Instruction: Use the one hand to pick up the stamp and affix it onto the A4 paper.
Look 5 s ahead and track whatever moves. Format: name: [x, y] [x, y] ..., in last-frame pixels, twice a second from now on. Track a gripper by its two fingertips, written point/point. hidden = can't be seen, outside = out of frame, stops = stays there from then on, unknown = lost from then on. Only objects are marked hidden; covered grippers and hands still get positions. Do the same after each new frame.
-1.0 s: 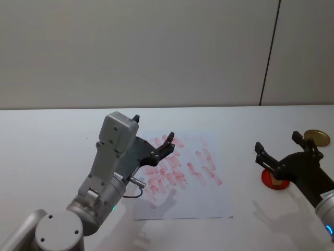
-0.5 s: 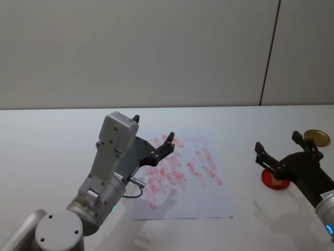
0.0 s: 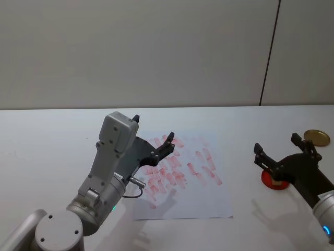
wooden stamp: [276, 174] [276, 174] [276, 174] [276, 174] [276, 174] [276, 174] [275, 175] [277, 176] [273, 166] [249, 147] [214, 165]
round red ink pad: [276, 179] [276, 179] [276, 179] [276, 179] [276, 179] [275, 179] [273, 178] [276, 179] [272, 176] [258, 183] [258, 183]
robot's right gripper: [251, 153]/[285, 143] [250, 158]/[284, 153] [254, 161]/[288, 159] [255, 164]/[288, 164] [255, 167]/[283, 169] [261, 172]/[274, 172] [266, 176]/[273, 176] [268, 178]/[276, 179] [264, 165]/[271, 166] [239, 148]/[247, 147] [204, 165]/[211, 163]

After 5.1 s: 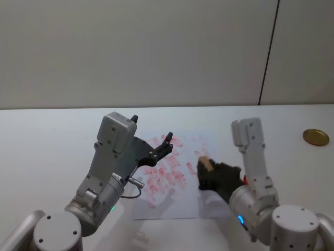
wooden stamp: [207, 168] [205, 177] [203, 185] [201, 194] [212, 177] [223, 160] [234, 143] [254, 150] [262, 158] [261, 168] [257, 173]
white paper with red marks: [180, 174] [180, 174] [180, 175] [181, 175] [182, 174] [184, 172] stops
robot's right gripper: [199, 170]/[207, 168] [190, 188]/[197, 186] [194, 196]/[200, 194] [194, 200]/[201, 197] [196, 199]/[203, 197] [202, 176]/[209, 173] [222, 146]/[230, 144] [246, 150]/[254, 148] [256, 162]/[263, 161] [253, 171]/[260, 170] [245, 175]/[258, 173]

